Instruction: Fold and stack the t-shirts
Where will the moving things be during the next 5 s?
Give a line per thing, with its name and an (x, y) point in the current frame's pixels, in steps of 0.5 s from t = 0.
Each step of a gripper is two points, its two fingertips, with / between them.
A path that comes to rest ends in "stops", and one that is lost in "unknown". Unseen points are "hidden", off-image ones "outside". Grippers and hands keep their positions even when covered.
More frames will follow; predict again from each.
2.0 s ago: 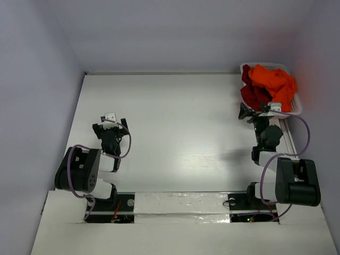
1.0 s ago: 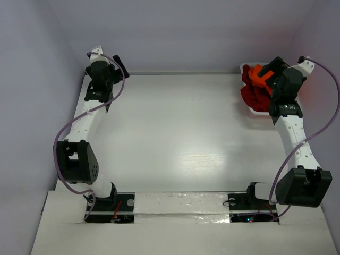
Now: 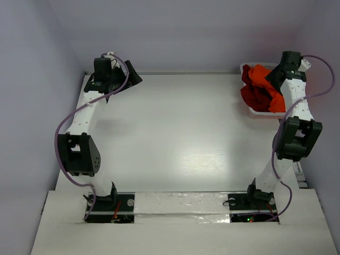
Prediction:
orange t-shirt: (275, 86) (275, 86) (275, 86) (275, 86) (275, 86) (275, 86) (275, 86) (273, 86) (253, 87) (226, 105) (176, 142)
robot's left gripper: (126, 87)/(142, 80) (126, 87)/(142, 80) (126, 88)/(142, 81) (128, 89)/(144, 82) (128, 89)/(144, 82) (128, 89)/(144, 82) (128, 90)/(144, 82) (133, 92)/(148, 85) (135, 93)/(151, 87) (145, 118)/(162, 113) (143, 119)/(160, 113)
robot's right gripper: (272, 81)/(281, 90) (267, 83)/(275, 92) (269, 85)/(271, 87) (273, 85)/(280, 93) (279, 84)/(285, 91) (276, 86)/(280, 90) (278, 88)/(278, 88) (273, 88)/(273, 88) (244, 55)/(244, 55) (204, 73)/(204, 73) (176, 104)/(176, 104)

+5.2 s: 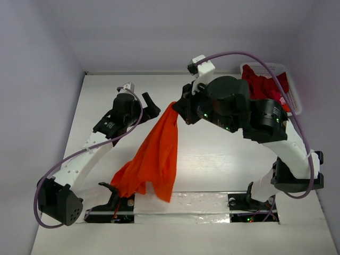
orange t-shirt: (153, 159) (165, 144) (166, 143) stops
robot's right gripper: (174, 101)/(174, 101) (180, 93)/(180, 93) (191, 88)/(191, 88) (191, 93)/(207, 96) (189, 132)/(201, 132) (183, 137)/(192, 139) (187, 138)/(195, 143) (188, 139)/(195, 144) (190, 143)/(196, 149) (190, 145)/(194, 148) (191, 145)/(191, 145)

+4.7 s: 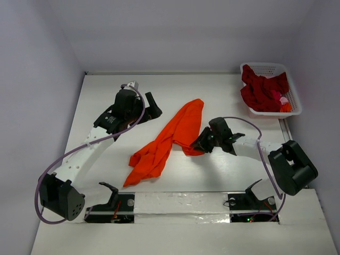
orange t-shirt: (168, 142) (168, 142) (170, 139) (170, 139) (173, 135) (177, 129) (180, 125) (182, 124) (183, 122) (185, 119) (186, 118)
robot's left gripper: (144, 117)/(162, 112) (143, 120)/(161, 114) (144, 126)/(161, 121) (149, 136)/(164, 132) (141, 148)/(158, 143) (136, 160)/(154, 154) (129, 163)/(147, 156) (139, 160)/(155, 150) (138, 154)/(154, 145) (129, 159)/(148, 151) (133, 160)/(152, 152)
robot's right gripper: (191, 146)/(193, 147) (190, 138)/(190, 138) (190, 89)/(190, 89) (193, 92)/(193, 92) (200, 80)/(200, 80) (204, 70)/(204, 70) (209, 68)/(209, 68) (211, 67)/(211, 67) (212, 67)/(212, 67) (215, 64)/(215, 64) (216, 64)/(216, 64)

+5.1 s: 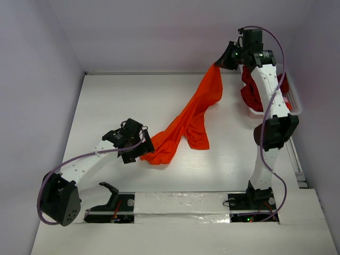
orange t-shirt: (186, 118) (186, 118) (186, 118) (186, 118) (186, 118) (186, 118) (187, 118) (187, 118) (179, 116) (183, 101) (177, 107)
robot's left gripper: (135, 160)/(154, 152) (137, 164)/(153, 158) (137, 160)/(150, 155) (138, 160)/(149, 156) (140, 160)/(146, 157) (141, 159)/(144, 158) (142, 159)/(143, 159) (141, 145)/(143, 145) (123, 113)/(124, 113) (114, 87)/(115, 86) (103, 81)/(105, 80)
robot's right gripper: (215, 64)/(215, 64) (216, 65)/(216, 65) (215, 65)/(215, 65) (216, 65)/(216, 65) (216, 65)/(216, 65) (215, 66)/(215, 66) (216, 65)/(216, 65) (224, 64)/(224, 64) (226, 61)/(226, 61) (237, 51)/(237, 51) (241, 60)/(241, 60)

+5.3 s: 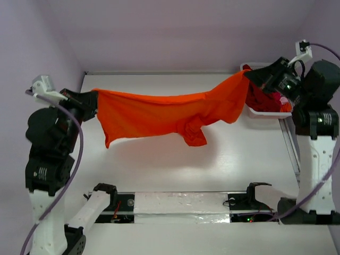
orange t-shirt: (173, 110) (170, 134) (165, 154) (161, 170) (157, 199) (163, 195) (183, 126) (174, 78) (164, 166) (174, 197) (181, 136)
robot's left gripper: (95, 90)/(96, 90) (64, 95)/(65, 95) (40, 100)/(41, 100) (39, 136)/(40, 137) (15, 173)/(15, 175) (17, 141)/(18, 142) (99, 44)/(101, 43) (46, 78)/(47, 77) (37, 134)/(38, 135) (90, 95)/(91, 94) (117, 89)/(118, 88)
robot's right gripper: (246, 71)/(246, 71) (276, 84)/(276, 84) (281, 80)/(281, 80) (284, 134)/(284, 134) (297, 164)/(297, 164) (302, 156)/(302, 156) (252, 34)/(252, 34) (284, 70)/(284, 70) (300, 154)/(300, 154) (266, 104)/(266, 104) (232, 78)/(232, 78)

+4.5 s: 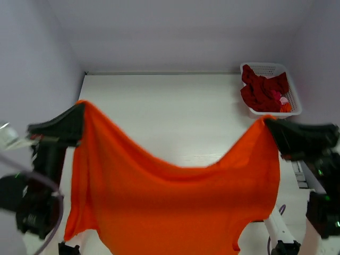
orange t-shirt: (174, 197) (181, 136) (178, 127) (176, 120) (175, 118) (174, 116) (173, 116) (171, 115) (170, 117) stops
robot's left gripper: (83, 98)/(84, 98) (117, 89)/(118, 88) (121, 92)/(122, 91) (113, 88)/(114, 87) (111, 78)/(112, 77) (112, 77)/(113, 76) (114, 69)/(115, 69) (111, 74)/(112, 73) (113, 78)/(114, 77) (113, 81)/(114, 80) (113, 82)/(114, 81)
robot's right gripper: (271, 111)/(271, 111) (233, 78)/(233, 78) (218, 79)/(218, 79) (213, 75)/(213, 75) (213, 73)/(213, 73) (213, 73)/(213, 73) (213, 73)/(213, 73) (213, 77)/(213, 77) (213, 83)/(213, 83) (213, 90)/(213, 90) (214, 92)/(214, 92)

